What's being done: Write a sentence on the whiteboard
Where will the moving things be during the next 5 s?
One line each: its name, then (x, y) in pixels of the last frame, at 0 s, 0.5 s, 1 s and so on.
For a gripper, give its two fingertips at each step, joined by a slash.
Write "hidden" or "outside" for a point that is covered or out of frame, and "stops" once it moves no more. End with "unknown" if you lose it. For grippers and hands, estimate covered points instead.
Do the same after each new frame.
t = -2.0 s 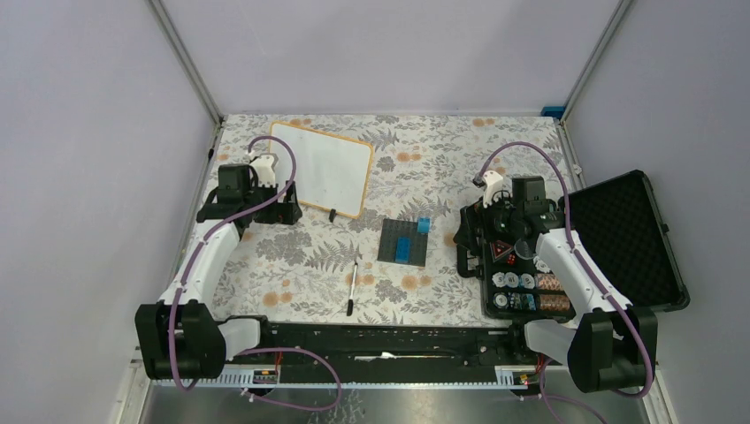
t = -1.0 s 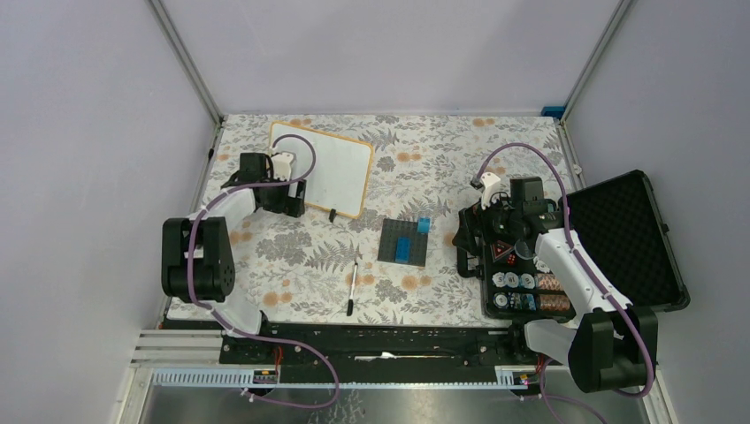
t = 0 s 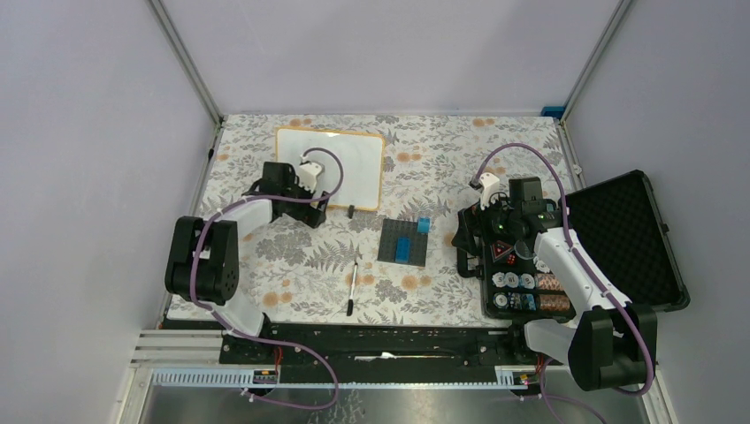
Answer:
white marker pen: (353, 287) (353, 287) (353, 287) (353, 287) (353, 286) (363, 270) (374, 253) (378, 248) (379, 250) (380, 251) (390, 232)
black marker cap: (350, 308) (350, 308) (350, 308) (350, 308) (344, 305) (349, 286) (354, 265) (357, 259) (358, 261) (359, 261) (367, 243)
robot's left gripper: (301, 204)/(325, 218) (328, 213)/(349, 230) (348, 233)/(347, 264) (350, 264)/(360, 286) (349, 270)/(362, 282) (361, 261)/(361, 262) (391, 235)/(391, 236) (392, 245)/(393, 246) (394, 245)/(394, 246) (394, 244)/(395, 245) (365, 221)/(373, 240)
robot's right gripper: (452, 242)/(474, 228) (452, 242)/(475, 228) (451, 243)/(472, 228) (451, 243)/(472, 228) (451, 242)/(472, 227) (444, 240)/(464, 226) (410, 232)/(419, 228) (398, 234)/(404, 232) (396, 234)/(399, 233) (396, 237)/(396, 237) (399, 221)/(399, 221)

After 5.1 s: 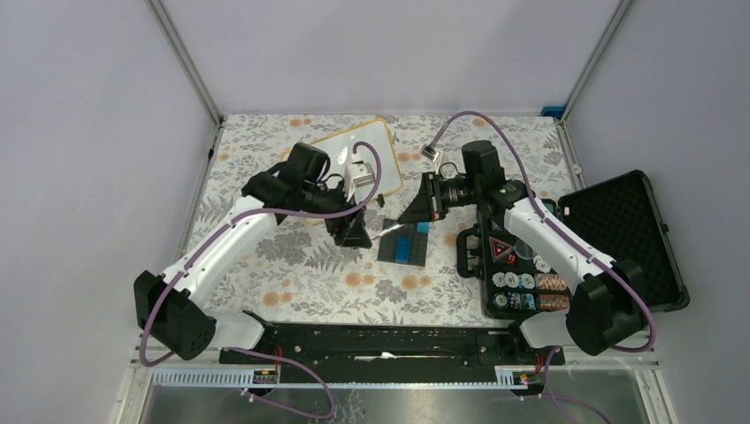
white marker pen: (391, 230) (390, 226) (391, 229) (394, 240) (393, 240) (391, 243) (390, 245) (391, 243) (400, 230) (413, 215) (418, 215)
black marker cap: (368, 240) (361, 239) (363, 243) (367, 253) (368, 253) (369, 256) (370, 258) (371, 256) (373, 252) hidden hidden
robot's left gripper: (365, 225)/(372, 244) (364, 241)/(366, 249) (367, 249)/(368, 252) (370, 258)/(370, 261) (371, 257)/(371, 260) (373, 259)/(373, 262) (374, 261)/(374, 264) (374, 261)/(374, 264) (366, 257)/(367, 260) (323, 241)/(325, 243) (253, 227)/(256, 228)
robot's right gripper: (399, 220)/(400, 220) (399, 216)/(399, 216) (398, 224)/(400, 222) (390, 237)/(391, 235) (387, 246)/(389, 244) (385, 252)/(386, 250) (385, 252)/(386, 250) (386, 251)/(386, 250) (397, 235)/(398, 234) (412, 217)/(412, 217) (416, 217)/(417, 217)

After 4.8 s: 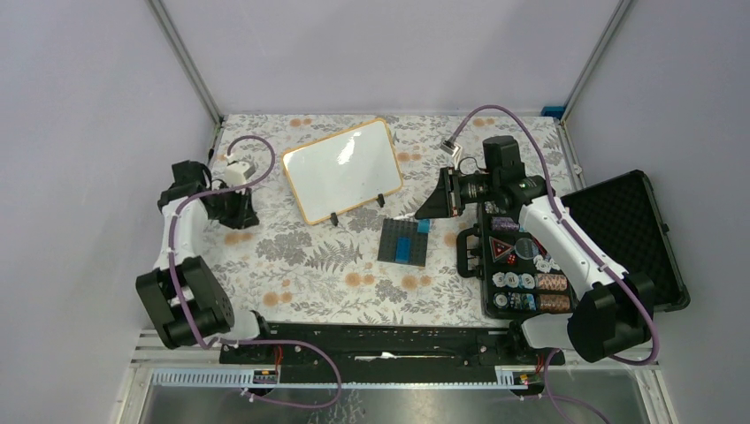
yellow-framed whiteboard: (342, 170) (342, 170) (342, 170) (342, 170) (342, 170) (342, 170) (342, 170) (342, 170) (342, 171) (347, 182) (360, 204)
white marker pen: (417, 212) (418, 220) (418, 220) (427, 213) (436, 207) (449, 197) (455, 192) stops
dark gray baseplate with blue bricks: (403, 242) (403, 242) (403, 242) (403, 242) (403, 242) (403, 242) (403, 242) (403, 242) (403, 242) (404, 249) (408, 266)
robot's left gripper: (256, 220)/(259, 221) (255, 239)/(258, 239) (251, 235)/(264, 238) (235, 223)/(262, 231) (285, 197)/(297, 228) (334, 221)/(326, 236) (342, 218)/(333, 230) (338, 220)/(334, 225) (337, 223)/(334, 226) (349, 229)/(346, 232) (365, 258)/(361, 260)
robot's right gripper: (415, 215)/(416, 214) (416, 222)/(418, 222) (416, 222)/(418, 222) (416, 222)/(418, 222) (425, 213)/(426, 212) (450, 195)/(451, 195) stops

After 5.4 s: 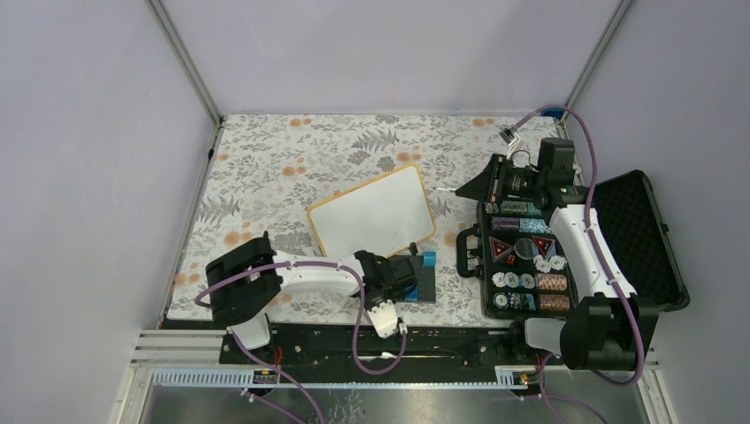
white marker pen: (462, 190) (427, 199) (393, 208) (367, 213) (355, 212) (350, 211) (353, 206) (353, 205) (352, 205) (352, 208) (357, 217)
robot's left gripper: (369, 277)/(364, 280) (405, 240)/(389, 275) (296, 172)/(316, 183) (311, 197)/(320, 200) (318, 204)/(321, 204) (325, 198)/(326, 198) (333, 198)/(334, 198) stops
robot's right gripper: (456, 191)/(457, 191) (455, 192)/(456, 192) (406, 203)/(407, 201) (361, 217)/(362, 214) (347, 215)/(348, 212) (344, 213)/(345, 210) (349, 210)/(350, 207) (350, 208)/(351, 205) (347, 208)/(348, 205) (348, 210)/(349, 206) (353, 222)/(355, 219)

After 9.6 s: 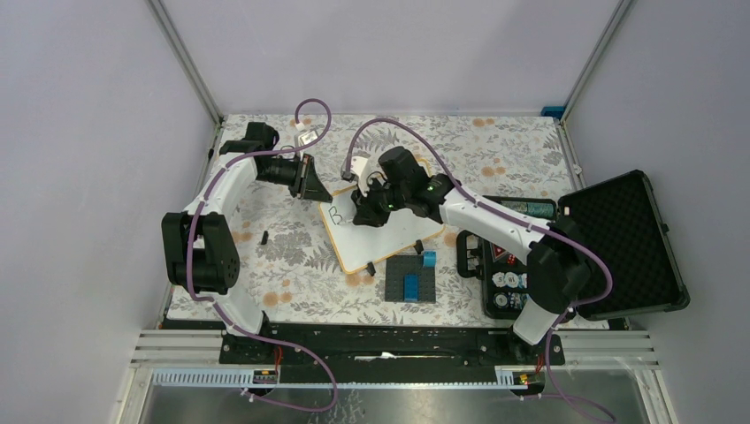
white marker pen: (360, 217) (360, 215) (365, 208) (363, 207) (363, 205) (367, 210) (368, 213) (366, 210) (367, 207) stops
robot's right gripper: (354, 221)/(356, 218) (354, 218)/(356, 215) (360, 212)/(361, 209) (358, 210)/(359, 207) (359, 208)/(361, 205) (363, 213)/(364, 210) (364, 217)/(365, 214) (362, 212)/(364, 209) (362, 210)/(364, 207) stops

